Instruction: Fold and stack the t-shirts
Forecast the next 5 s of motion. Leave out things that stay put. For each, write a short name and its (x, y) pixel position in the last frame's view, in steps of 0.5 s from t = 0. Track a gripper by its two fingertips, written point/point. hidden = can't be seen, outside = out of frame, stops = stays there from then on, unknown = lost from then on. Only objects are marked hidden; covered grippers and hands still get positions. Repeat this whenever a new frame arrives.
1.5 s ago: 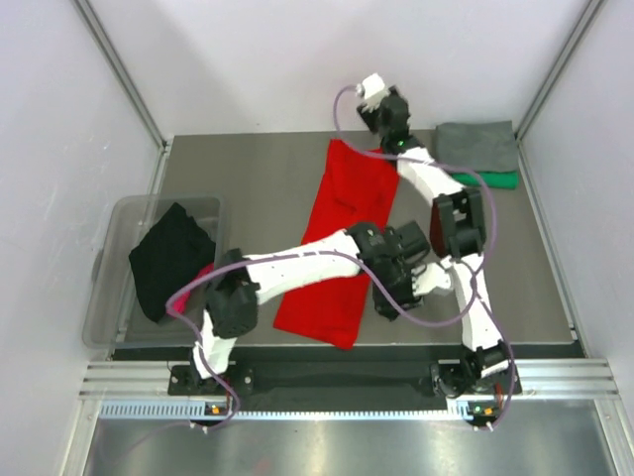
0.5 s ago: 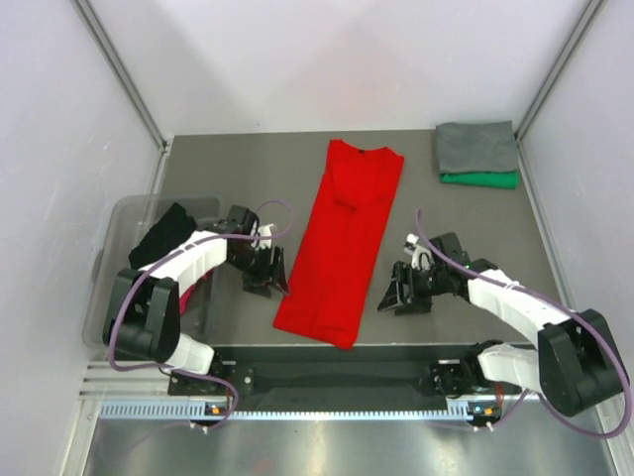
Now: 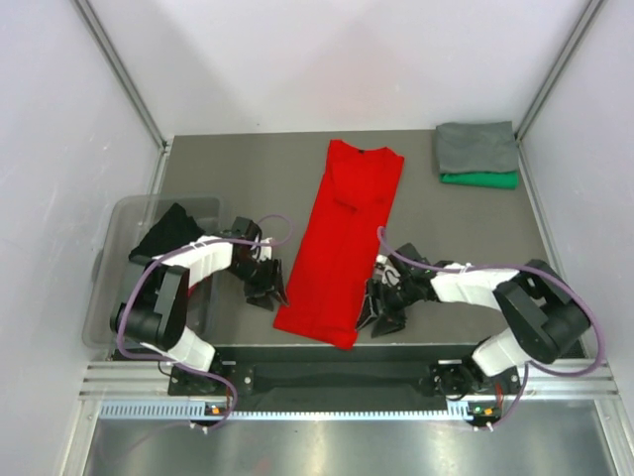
red t-shirt: (340, 243) (341, 240) (342, 238) (346, 228) (351, 213) stops
robot's left gripper: (275, 308)/(288, 304) (279, 318)/(289, 315) (285, 318)/(285, 318) (291, 264)/(291, 264) (306, 231)/(306, 231) (311, 210)/(311, 210) (313, 209)/(313, 209) (303, 203)/(315, 202) (287, 250)/(302, 246) (294, 258)/(307, 252) (304, 255)/(306, 254)
robot's right gripper: (356, 328)/(371, 334) (342, 337)/(354, 341) (349, 342)/(349, 342) (368, 295)/(368, 295) (386, 263)/(386, 263) (384, 241)/(384, 241) (383, 228)/(383, 228) (381, 216)/(389, 218) (375, 266)/(385, 272) (367, 266)/(377, 273) (367, 266)/(371, 269)

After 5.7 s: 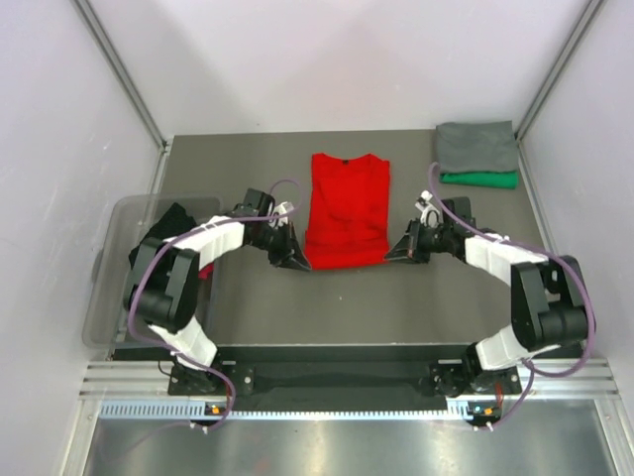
red t-shirt: (349, 211) (352, 214) (356, 210) (356, 204) (357, 200) (356, 195) stops
robot's left gripper: (310, 268)/(310, 268) (310, 260)/(310, 260) (321, 244)/(321, 244) (328, 203)/(328, 203) (322, 199)/(322, 199) (318, 183)/(318, 183) (305, 178)/(318, 176) (299, 181)/(317, 178) (331, 193)/(339, 187) (336, 204)/(342, 197) (338, 203)/(345, 197)
robot's right gripper: (386, 257)/(386, 257) (391, 262)/(391, 262) (396, 245)/(396, 245) (392, 204)/(392, 204) (387, 180)/(387, 180) (382, 161)/(382, 161) (374, 153)/(380, 154) (383, 160)/(395, 159) (384, 174)/(398, 176) (380, 178)/(389, 185) (377, 184)/(384, 190)

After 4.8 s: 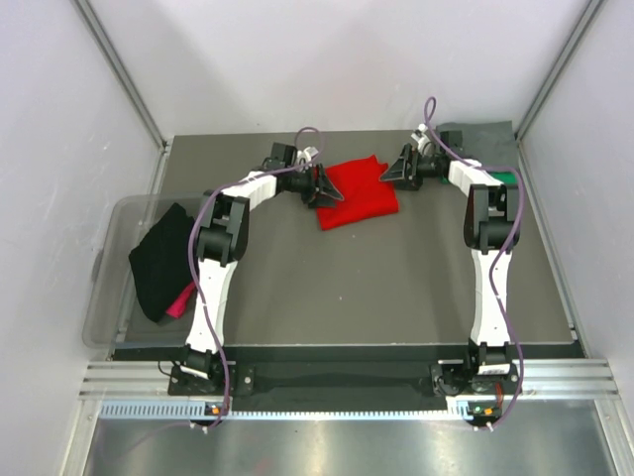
red t-shirt: (355, 192) (354, 193) (359, 192) (396, 171) (426, 151) (447, 139) (455, 131) (432, 134) (405, 138) (453, 149) (452, 147)
robot's left gripper: (337, 205)/(343, 199) (341, 200)/(347, 195) (325, 194)/(333, 190) (298, 171)/(308, 169) (294, 179)/(304, 177) (293, 179)/(303, 178) (292, 180)/(303, 178) (294, 182)/(305, 181) stops
robot's right gripper: (378, 181)/(387, 188) (373, 191)/(376, 194) (381, 192)/(381, 192) (422, 164)/(422, 164) (441, 144)/(441, 144) (465, 116)/(466, 116) (482, 122)/(483, 122) (471, 127)/(472, 127) (420, 121)/(420, 121) (457, 131)/(457, 131) (463, 130)/(463, 130)

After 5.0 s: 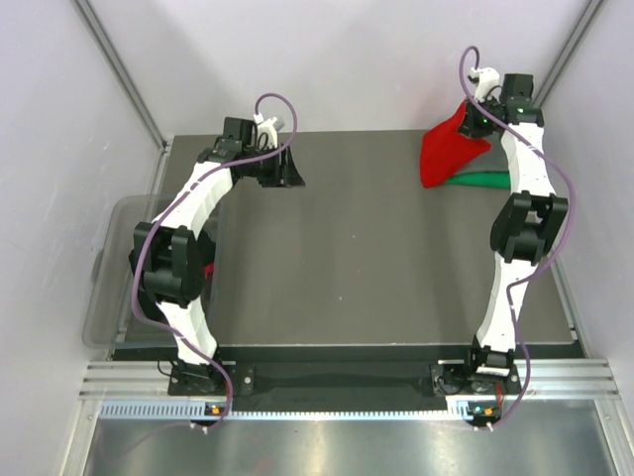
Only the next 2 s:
red t-shirt: (451, 148) (466, 146) (473, 150) (479, 153) (479, 153)
robot's left gripper: (294, 185)/(305, 184) (294, 185)/(305, 184) (295, 186)/(307, 186) (260, 177)/(281, 180) (237, 214)/(268, 219)
robot's right gripper: (461, 131)/(461, 131) (497, 126)/(497, 126) (500, 146)/(517, 146) (509, 113)/(553, 106) (458, 214)/(494, 208)

